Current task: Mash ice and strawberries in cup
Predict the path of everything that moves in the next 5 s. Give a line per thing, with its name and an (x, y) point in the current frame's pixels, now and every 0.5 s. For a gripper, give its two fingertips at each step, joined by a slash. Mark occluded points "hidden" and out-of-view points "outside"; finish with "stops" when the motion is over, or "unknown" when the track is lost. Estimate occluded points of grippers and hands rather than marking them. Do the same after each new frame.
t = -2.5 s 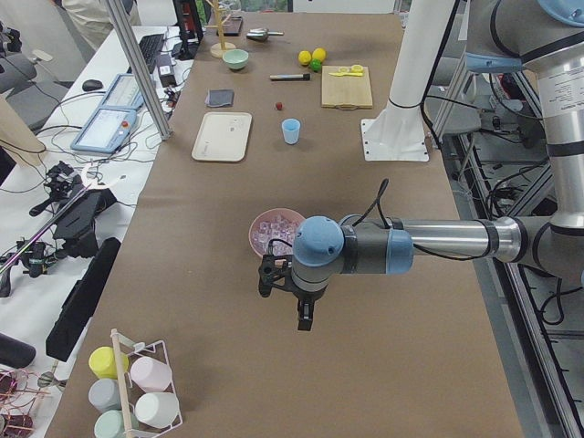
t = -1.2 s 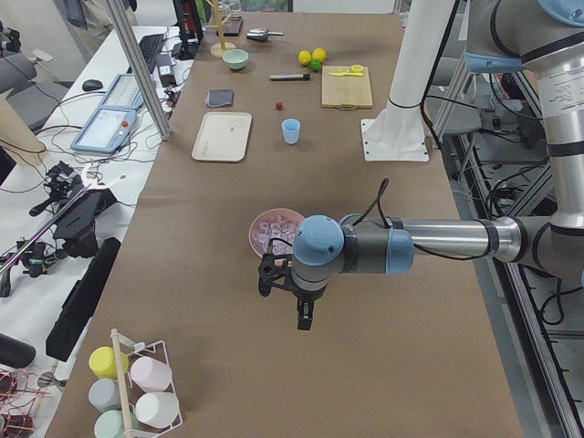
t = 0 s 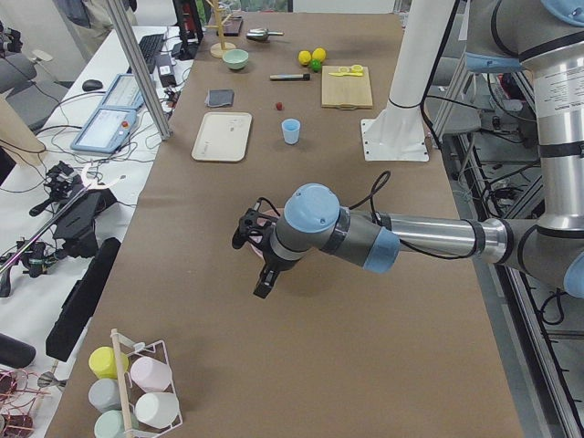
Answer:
robot's left gripper: (258, 289)/(273, 258) (253, 258)/(267, 231) (263, 241)/(272, 217) (271, 243)/(279, 222) (275, 245)/(281, 231) (276, 247)/(282, 234) (276, 248)/(282, 237) (277, 239)/(280, 233) (272, 218)/(276, 212) (262, 180)/(265, 174) (275, 151)/(277, 145)

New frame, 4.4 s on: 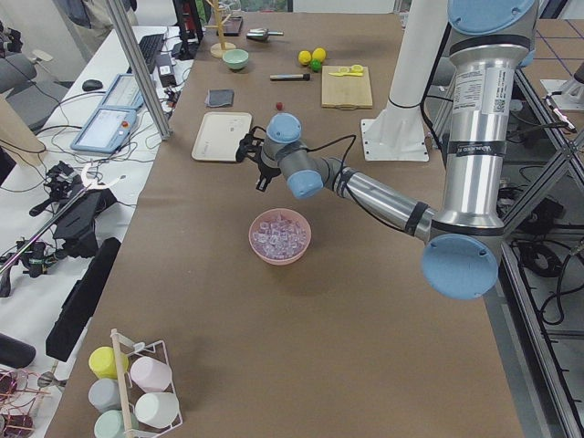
robot's left gripper: (262, 189)/(265, 182) (272, 156)/(274, 150) (286, 134)/(287, 129) (292, 127)/(293, 121) (295, 127)/(296, 114) (297, 136)/(299, 117) (296, 158)/(302, 141) (281, 186)/(291, 169) (275, 219)/(288, 201) (275, 237)/(288, 219) (273, 245)/(286, 229)

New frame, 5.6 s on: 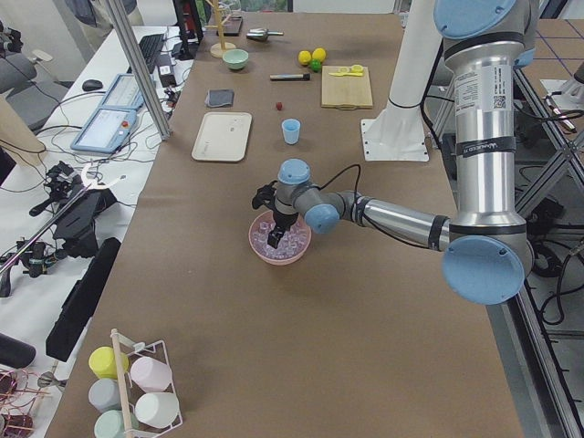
robot's left gripper: (274, 247)/(286, 231) (275, 247)/(287, 231) (276, 249)/(287, 233) (278, 248)/(287, 233) (279, 248)/(287, 234) (281, 243)/(286, 235) (285, 236)/(288, 231) (285, 240)/(289, 235) (283, 244)/(288, 235) (281, 243)/(286, 234) (280, 239)/(285, 230)

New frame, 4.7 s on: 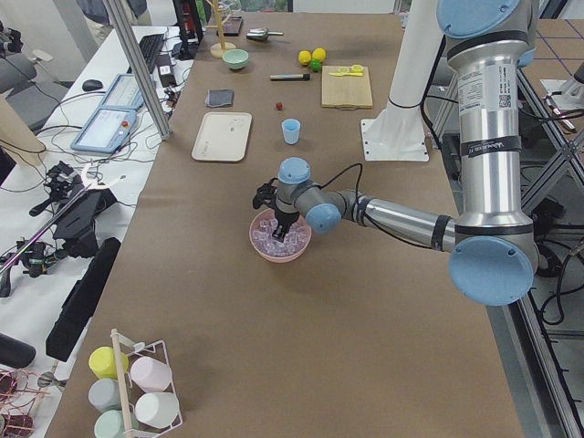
robot's left gripper: (280, 242)/(285, 233) (281, 239)/(286, 229) (285, 240)/(287, 222) (292, 241)/(290, 222) (300, 240)/(298, 222) (304, 239)/(303, 222) (303, 237)/(302, 222) (302, 242)/(302, 226) (301, 240)/(302, 227) (299, 230)/(300, 219) (286, 222)/(288, 210)

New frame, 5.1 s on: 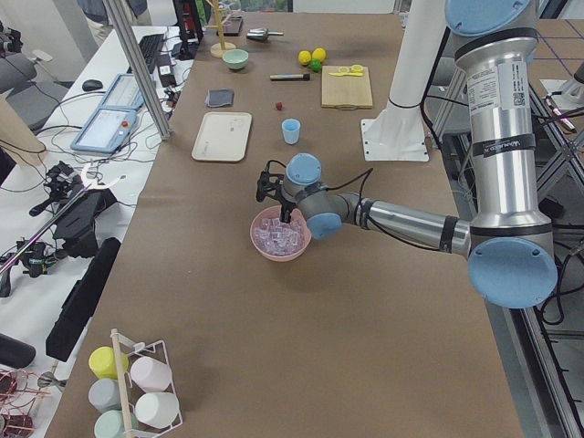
robot's left gripper: (282, 216)/(285, 204) (269, 176)/(270, 164) (273, 150)/(273, 139) (285, 125)/(284, 115) (287, 125)/(286, 115) (289, 125)/(288, 115) (292, 128)/(290, 107) (296, 132)/(295, 113) (289, 147)/(293, 132) (278, 180)/(284, 162) (260, 237)/(272, 214)
robot's right gripper: outside outside outside outside outside outside outside outside outside (301, 3)/outside (292, 17)/(293, 13)

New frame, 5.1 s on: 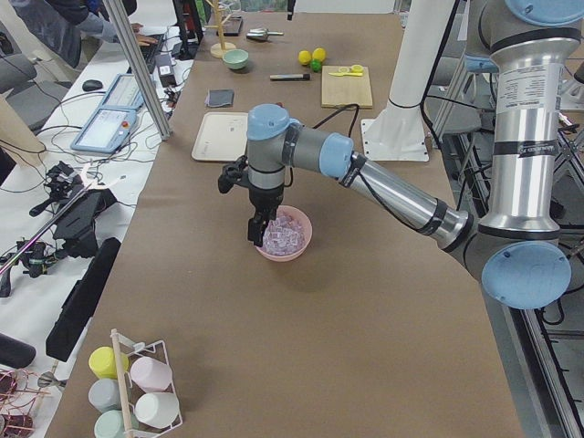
red strawberry: (279, 106) (279, 106) (279, 106) (279, 106) (279, 106) (279, 106) (278, 105) (275, 105) (290, 116) hidden hidden
robot's left gripper: (258, 250)/(271, 225) (264, 306)/(278, 275) (289, 323)/(298, 288) (295, 325)/(302, 289) (297, 326)/(303, 290) (300, 328)/(306, 292) (300, 328)/(306, 291) (296, 327)/(303, 291) (294, 327)/(302, 291) (294, 328)/(302, 292) (297, 330)/(305, 294)
robot's right gripper: (290, 22)/(291, 17) (279, 53)/(282, 46) (274, 79)/(278, 70) (277, 99)/(281, 88) (279, 108)/(282, 98) (280, 110)/(283, 103) (277, 108)/(279, 105) (276, 107)/(277, 104) (291, 119)/(292, 115) (297, 123)/(297, 119) (295, 122)/(297, 112)

